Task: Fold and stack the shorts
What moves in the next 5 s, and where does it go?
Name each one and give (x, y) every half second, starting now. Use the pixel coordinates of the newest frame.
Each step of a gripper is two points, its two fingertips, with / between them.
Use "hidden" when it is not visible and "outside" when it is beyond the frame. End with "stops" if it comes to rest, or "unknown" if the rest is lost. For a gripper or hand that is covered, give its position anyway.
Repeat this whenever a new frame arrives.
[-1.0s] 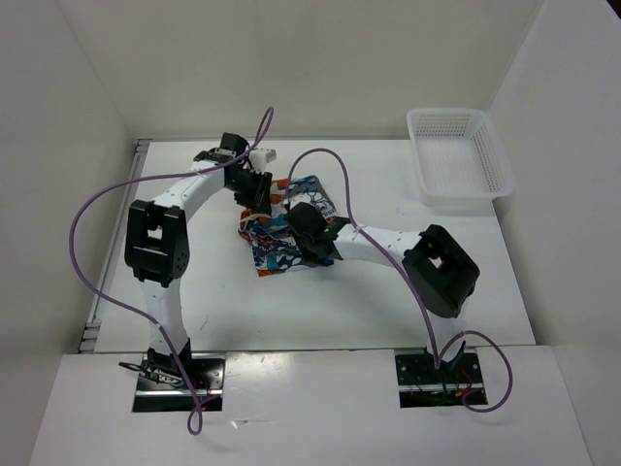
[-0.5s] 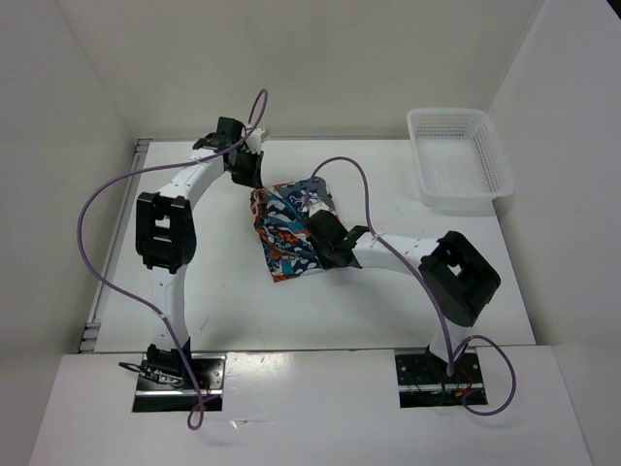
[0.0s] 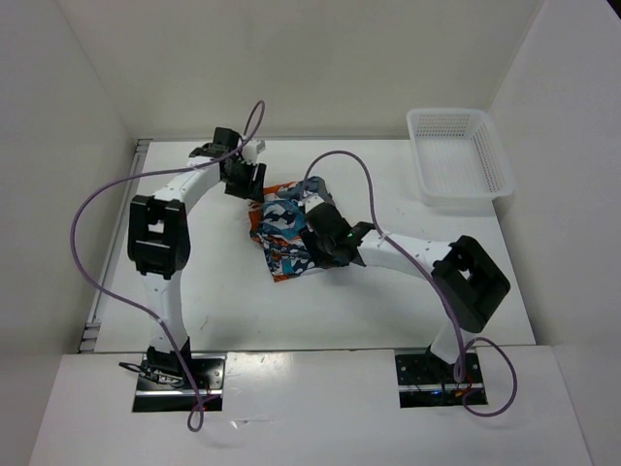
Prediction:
robot's left gripper: (248, 197)/(264, 201) (246, 205)/(261, 209) (263, 233)/(277, 236) (265, 233)/(277, 237) (274, 233)/(274, 233) (270, 239)/(270, 239) (255, 260)/(265, 262) (246, 211)/(264, 215) (248, 204)/(264, 208) (244, 195)/(268, 201) (182, 145)/(212, 147)
robot's right gripper: (313, 255)/(327, 247) (321, 237)/(337, 233) (333, 244)/(350, 242) (338, 245)/(354, 245) (338, 249)/(354, 249) (337, 254)/(353, 253) (333, 248)/(349, 248) (333, 259)/(341, 259) (330, 263)/(332, 263) (329, 237)/(358, 235) (385, 187)/(418, 195)

